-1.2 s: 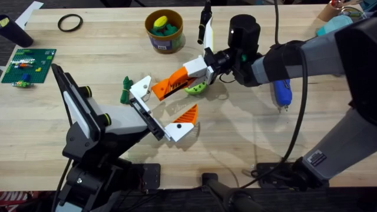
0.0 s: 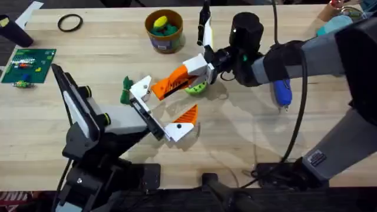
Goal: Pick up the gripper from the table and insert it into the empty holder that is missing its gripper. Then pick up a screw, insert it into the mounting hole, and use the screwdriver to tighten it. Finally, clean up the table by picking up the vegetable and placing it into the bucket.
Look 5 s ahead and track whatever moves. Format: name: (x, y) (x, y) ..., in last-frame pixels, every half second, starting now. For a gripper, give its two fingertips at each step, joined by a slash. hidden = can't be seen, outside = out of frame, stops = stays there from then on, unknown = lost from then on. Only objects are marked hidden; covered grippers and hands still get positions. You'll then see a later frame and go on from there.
right gripper: (168, 83)/(170, 88) (167, 81)/(170, 87) (167, 84)/(170, 89) (165, 84)/(167, 89) (164, 82)/(167, 88) (166, 81)/(168, 87) (167, 81)/(170, 87) (168, 82)/(170, 88) (166, 83)/(168, 89) (163, 84)/(165, 90) (160, 85)/(162, 91)

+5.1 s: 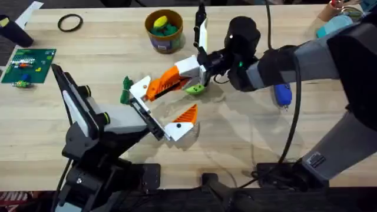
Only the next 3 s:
left gripper: (149, 76)/(196, 104) (169, 78)/(196, 104) (173, 79)/(196, 104) stops
right gripper: (159, 85)/(161, 91) (151, 87)/(154, 92) (149, 87)/(152, 92) (148, 87)/(151, 92) (148, 87)/(151, 92) (149, 81)/(158, 97) (153, 78)/(163, 96)

